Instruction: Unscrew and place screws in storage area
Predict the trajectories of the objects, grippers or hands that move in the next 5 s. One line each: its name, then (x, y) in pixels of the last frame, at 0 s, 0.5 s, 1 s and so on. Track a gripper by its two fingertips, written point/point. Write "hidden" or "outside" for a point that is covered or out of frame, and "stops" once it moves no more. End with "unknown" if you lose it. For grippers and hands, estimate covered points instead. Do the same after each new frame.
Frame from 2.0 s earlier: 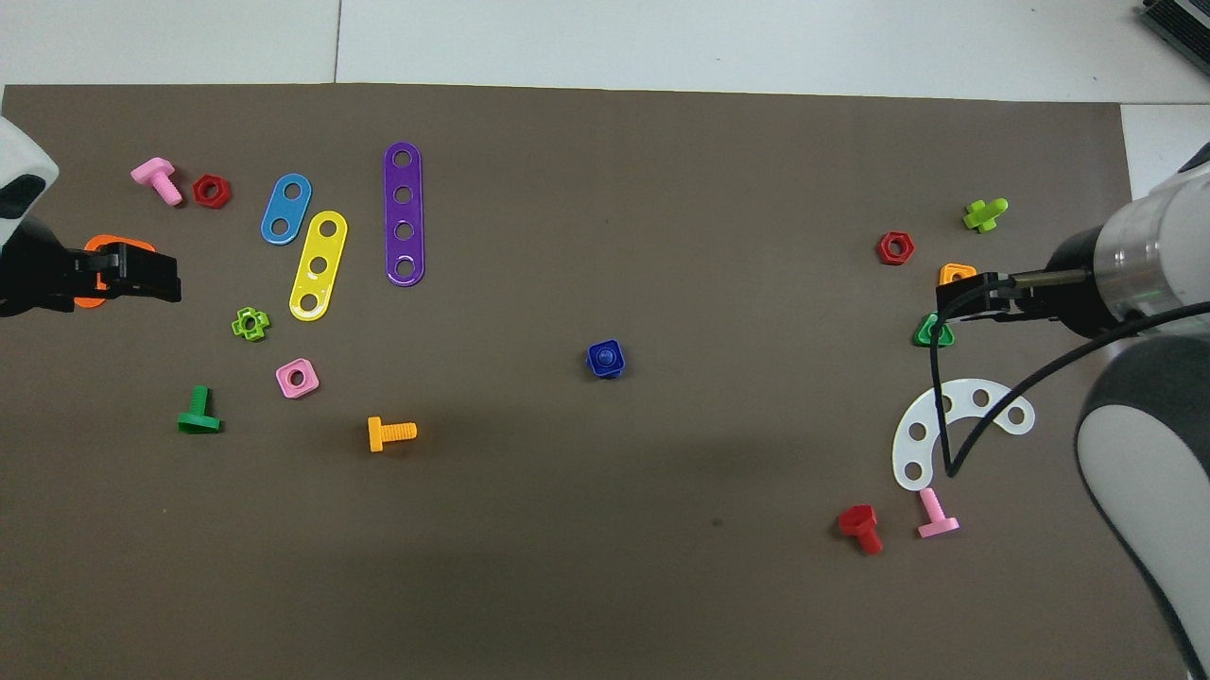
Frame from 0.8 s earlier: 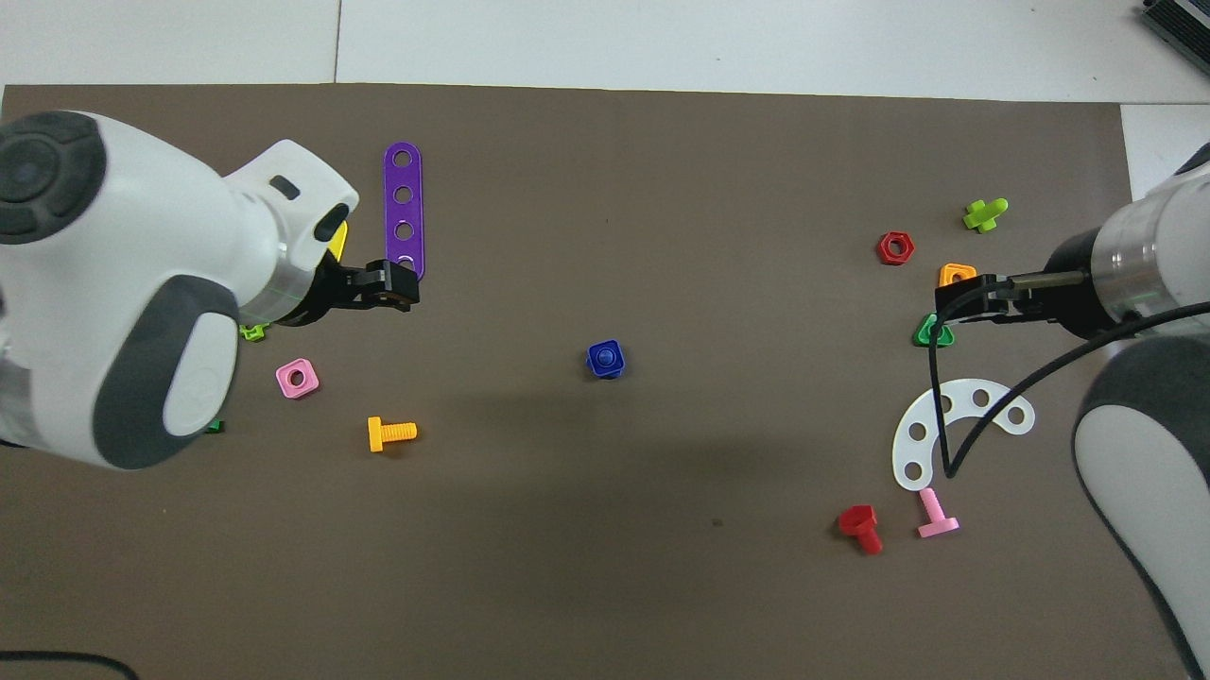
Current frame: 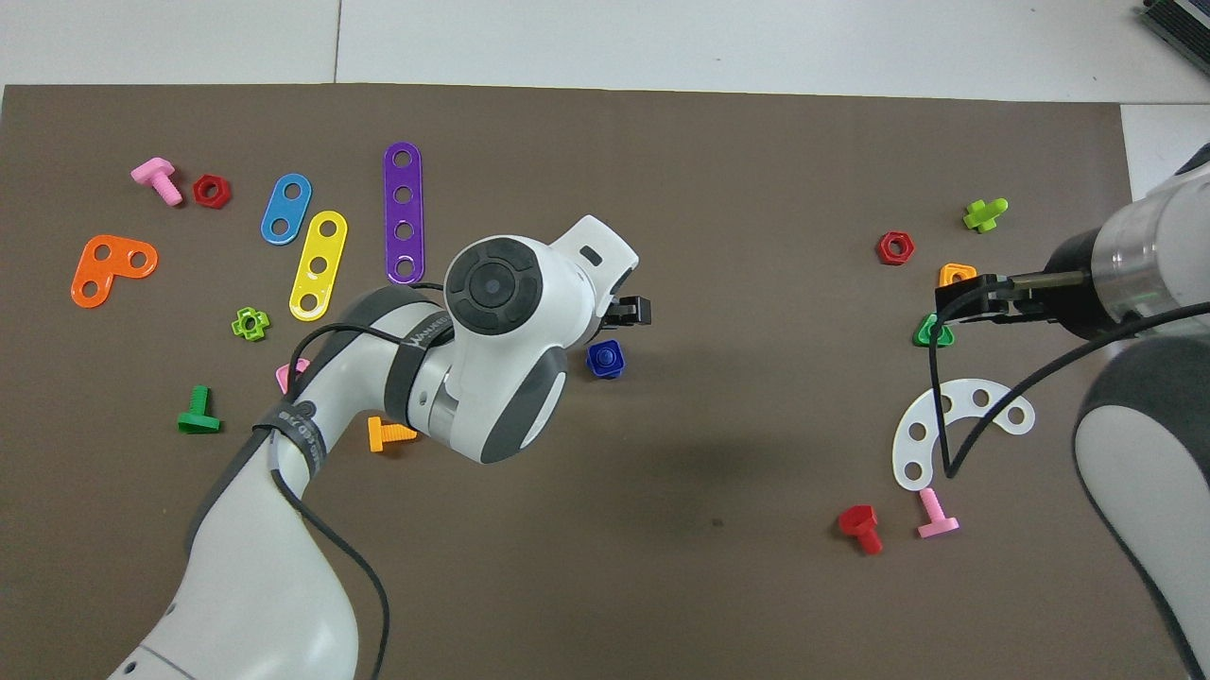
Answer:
blue square nut: (605, 357) hidden hidden hidden hidden hidden hidden (465, 288) (381, 298) (376, 315) (376, 315)
robot's left gripper: (629, 314)/(561, 318) (639, 338)/(577, 337) (635, 356)/(581, 354) (634, 360)/(589, 358) (624, 360)/(591, 358) (628, 354)/(594, 353) (625, 342)/(589, 341) (472, 275)/(436, 280) (391, 302)/(357, 303) (396, 310)/(331, 310) (266, 260)/(190, 262)
robot's right gripper: (1048, 310)/(947, 312) (1049, 310)/(948, 312) (1049, 310)/(948, 312) (1049, 310)/(948, 312) (1051, 310)/(950, 312) (1051, 310)/(950, 312) (1047, 310)/(946, 313) (968, 310)/(875, 316) (746, 330)/(667, 330) (675, 328)/(605, 327) (637, 351)/(579, 352)

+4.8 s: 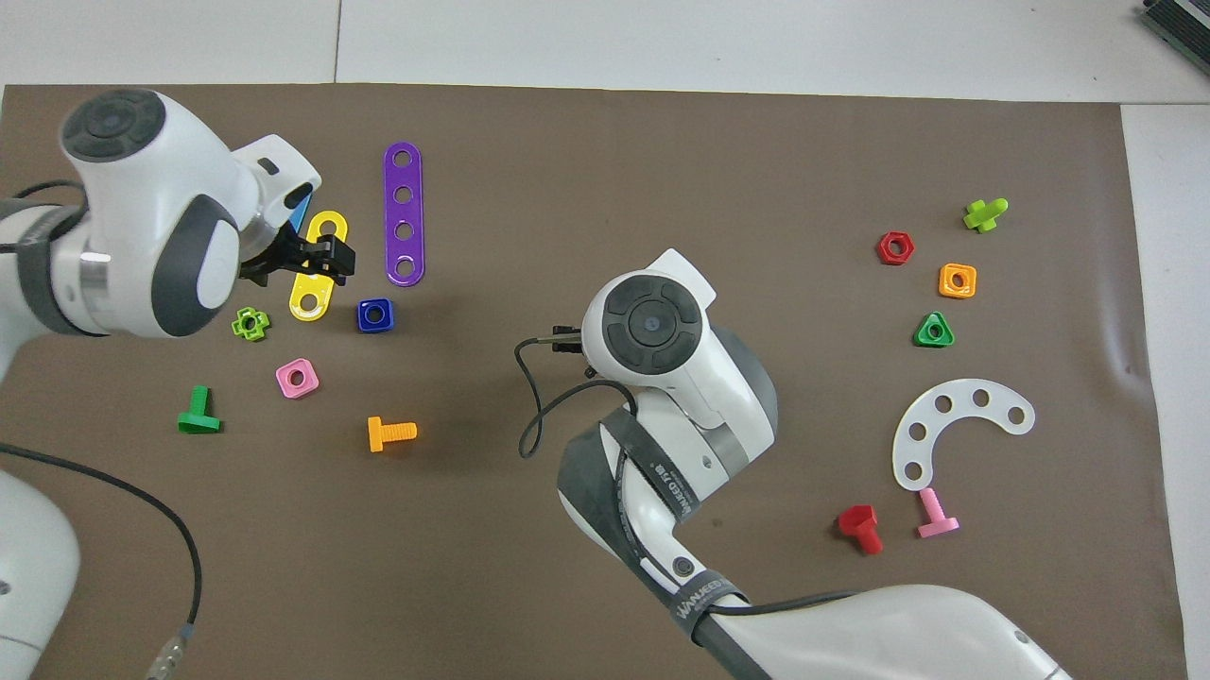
blue triangular-head screw: hidden hidden hidden hidden hidden (730, 304) (805, 308) (842, 318) (855, 328) stops
robot's left gripper: (337, 274)/(264, 276) (194, 287)/(113, 291) (139, 282)/(45, 286) (135, 287)/(37, 291) (128, 307)/(26, 310) (133, 313)/(31, 317) stops
robot's right gripper: (644, 343)/(582, 343) (642, 350)/(589, 352) (636, 351)/(597, 353) (626, 346)/(599, 347) (618, 343)/(604, 343) (687, 306)/(673, 304) (836, 291)/(822, 288) (877, 317)/(864, 314) (881, 321)/(863, 318) (925, 294)/(854, 280) (1001, 273)/(912, 261)

